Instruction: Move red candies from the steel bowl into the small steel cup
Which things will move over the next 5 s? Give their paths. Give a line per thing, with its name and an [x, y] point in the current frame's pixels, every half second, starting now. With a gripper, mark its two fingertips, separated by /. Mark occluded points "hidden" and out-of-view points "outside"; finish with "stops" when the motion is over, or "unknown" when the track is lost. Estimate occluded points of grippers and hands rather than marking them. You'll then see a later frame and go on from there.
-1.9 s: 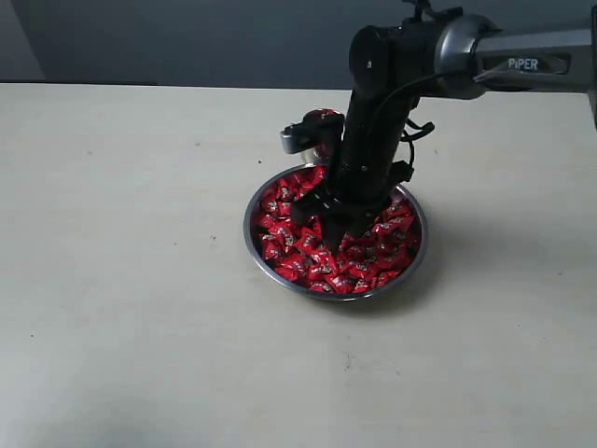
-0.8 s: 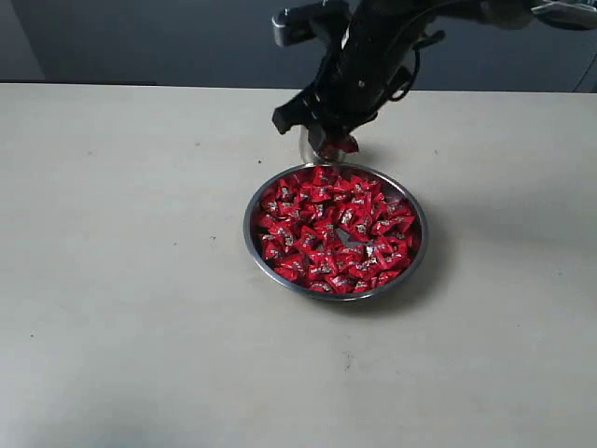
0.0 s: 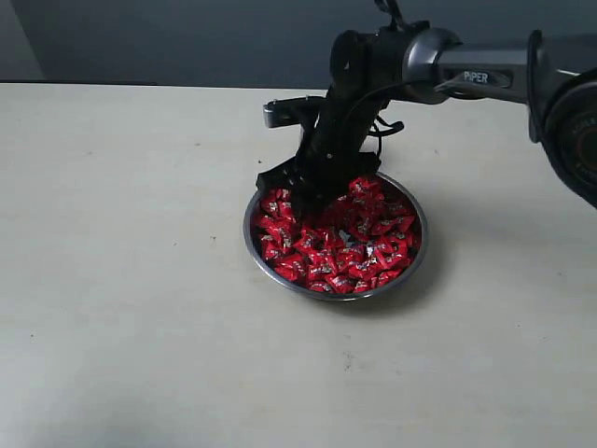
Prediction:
red wrapped candy: [349, 217] [350, 218] [347, 225] [349, 224] [344, 216] [326, 132] [319, 121] stops
robot's right gripper: [294, 219]/[308, 216] [287, 175]/[302, 172] [299, 195]/[329, 183] [332, 220]/[360, 203] [342, 228]/[343, 228] [332, 115]/[332, 115] [321, 117]/[323, 118] [314, 96]/[335, 96] [310, 167]/[332, 163] [299, 268]/[332, 255] [310, 276]/[327, 269]

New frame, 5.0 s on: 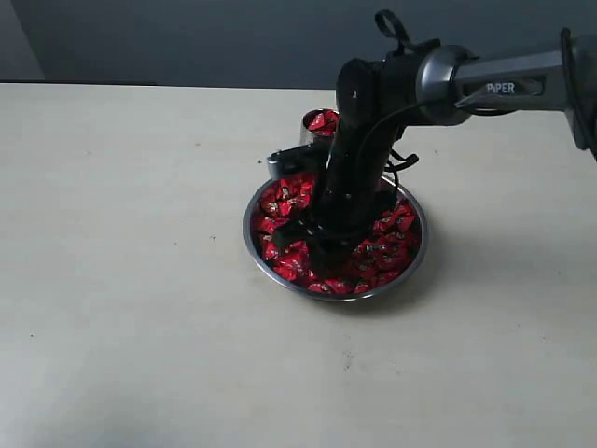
red wrapped candy: [320, 270] [321, 212] [322, 153] [323, 95] [331, 113] [333, 120] stops
robot's right gripper: [310, 276]/[327, 269] [317, 208]/[317, 207] [330, 93]/[330, 93] [329, 91]/[329, 91] [339, 114]/[339, 114] [332, 120]/[337, 120] [332, 65]/[362, 65] [394, 33]/[395, 33] outside outside outside

